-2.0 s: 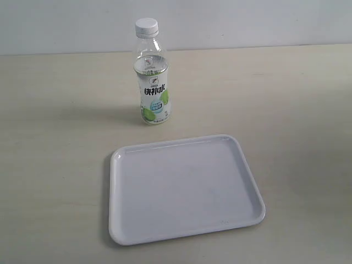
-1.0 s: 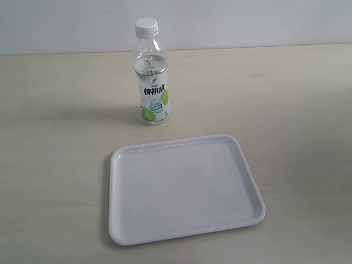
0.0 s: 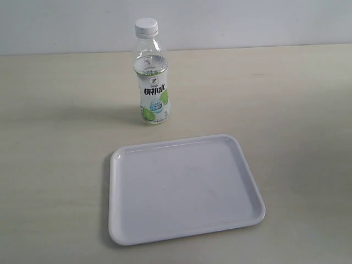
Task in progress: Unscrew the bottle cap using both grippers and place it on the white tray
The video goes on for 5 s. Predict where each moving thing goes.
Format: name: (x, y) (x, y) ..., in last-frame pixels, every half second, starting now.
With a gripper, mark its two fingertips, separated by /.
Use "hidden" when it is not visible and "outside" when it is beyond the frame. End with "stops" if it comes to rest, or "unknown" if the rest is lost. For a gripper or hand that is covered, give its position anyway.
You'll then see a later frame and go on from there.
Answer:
robot's left gripper: outside (21, 96)/(21, 96) (116, 95)/(116, 95) (145, 103)/(145, 104) (143, 110)/(143, 111) (131, 104)/(131, 105) (117, 83)/(134, 100) (125, 82)/(144, 100) (130, 80)/(148, 98) (140, 91)/(156, 109) (147, 85)/(166, 106)

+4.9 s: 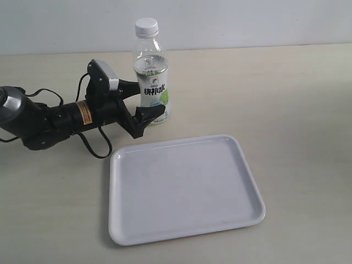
white bottle cap: (146, 26) (146, 26) (147, 26) (148, 27) (148, 27) (148, 27) (148, 27) (148, 27) (150, 28) (152, 29) (153, 30)
robot's left gripper: (148, 86)/(166, 107) (150, 82)/(169, 102) (156, 86)/(175, 106) (158, 87)/(176, 107) (158, 88)/(174, 104) (158, 88)/(174, 104) (158, 88)/(174, 104) (158, 88)/(174, 104) (159, 88)/(175, 104) stops
robot's right gripper: outside outside outside outside outside outside outside outside outside outside (288, 75)/(289, 75)

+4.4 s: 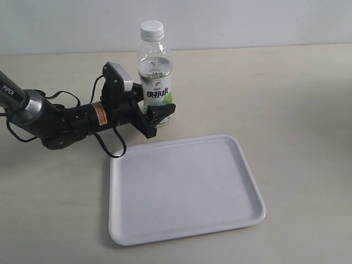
clear plastic bottle with lime label: (156, 80) (157, 80) (157, 81) (157, 81) (158, 81) (158, 81) (158, 81) (159, 81) (159, 81) (161, 82) (163, 83)
white bottle cap: (152, 29) (153, 30) (153, 30) (154, 30) (155, 31) (155, 31) (156, 31) (157, 31) (157, 31) (159, 32) (162, 32)
robot's left gripper: (161, 88)/(176, 106) (161, 89)/(176, 106) (163, 89)/(177, 107) (163, 90)/(177, 108) (163, 90)/(178, 108) (163, 90)/(178, 108) (164, 90)/(178, 108) (164, 90)/(178, 108) (165, 90)/(179, 109) (168, 91)/(182, 111) (168, 91)/(182, 111)
robot's right gripper: outside (302, 83)/(303, 83) (265, 58)/(265, 58) (245, 46)/(245, 46) (299, 44)/(299, 44) (245, 82)/(245, 82) (209, 51)/(209, 51) (212, 30)/(218, 29) (195, 26)/(218, 24) (194, 29)/(216, 26) (191, 25)/(216, 21)

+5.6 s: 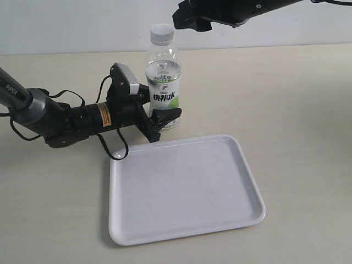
robot's right gripper: (174, 23)/(202, 18) (175, 19)/(204, 14) (176, 16)/(205, 13) (175, 19)/(205, 13) (159, 25)/(188, 16) (157, 33)/(186, 24) (154, 25)/(182, 16) (149, 33)/(176, 24) (152, 32)/(173, 25) (152, 32)/(167, 23) (159, 23)/(161, 20)

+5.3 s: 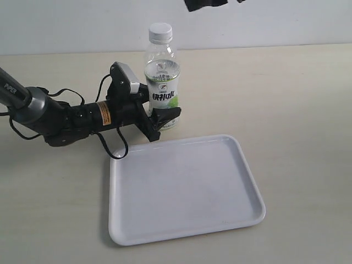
white bottle cap: (161, 32) (162, 33) (163, 34) (166, 34) (167, 34) (169, 35) (171, 35) (170, 35) stops
robot's right gripper: (186, 6)/(206, 0) (197, 15)/(226, 9) (163, 31)/(190, 26) (152, 29)/(182, 23) (151, 30)/(181, 25) (154, 41)/(182, 35) (158, 38)/(178, 33) (160, 42)/(174, 29) (165, 47)/(167, 27) (165, 50)/(167, 25) (153, 17)/(179, 4)

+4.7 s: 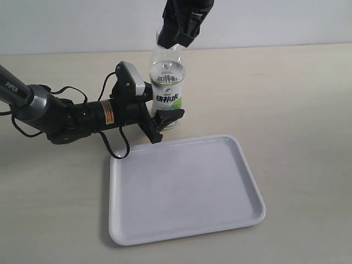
robot's right gripper: (162, 43)/(168, 18) (154, 18)/(184, 10) (154, 29)/(184, 22) (154, 33)/(182, 26) (151, 39)/(180, 30) (154, 41)/(178, 31) (160, 41)/(175, 30) (162, 45)/(169, 27) (167, 46)/(164, 24) (167, 35)/(165, 28) (152, 5)/outside

